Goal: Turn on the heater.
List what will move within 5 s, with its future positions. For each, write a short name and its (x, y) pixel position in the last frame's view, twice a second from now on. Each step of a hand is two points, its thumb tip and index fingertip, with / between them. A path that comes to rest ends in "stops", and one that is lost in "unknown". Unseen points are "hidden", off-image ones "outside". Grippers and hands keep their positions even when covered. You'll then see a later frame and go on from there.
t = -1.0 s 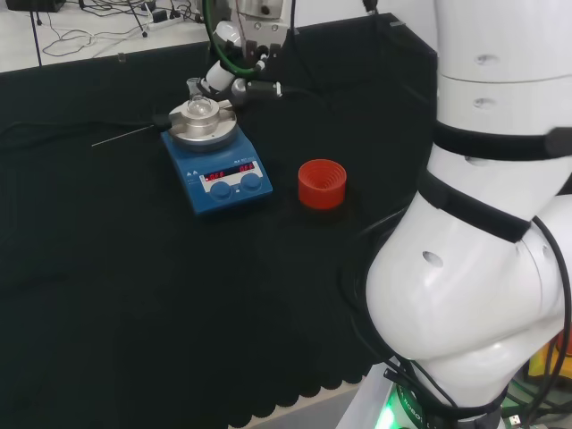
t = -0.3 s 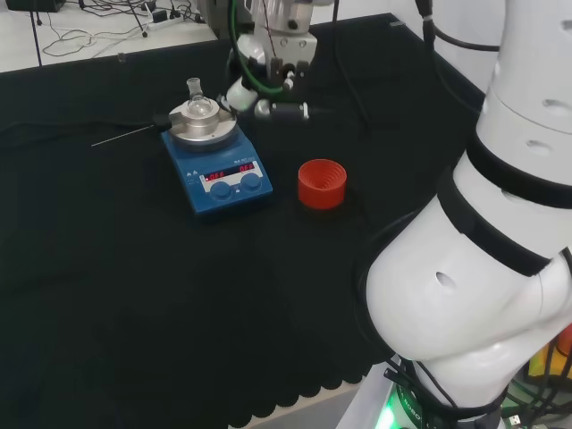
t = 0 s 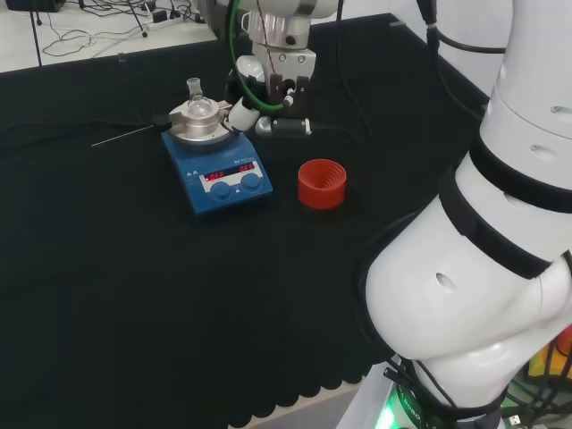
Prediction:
robot hand: (226, 126)/(230, 101) (227, 162)/(220, 133) (245, 191)/(232, 167) (245, 197)/(227, 173) (239, 197)/(220, 175) (237, 196)/(218, 175) (240, 196)/(220, 175) (241, 197)/(222, 177) (240, 198)/(222, 179) (239, 202)/(219, 183) (239, 203)/(219, 184)

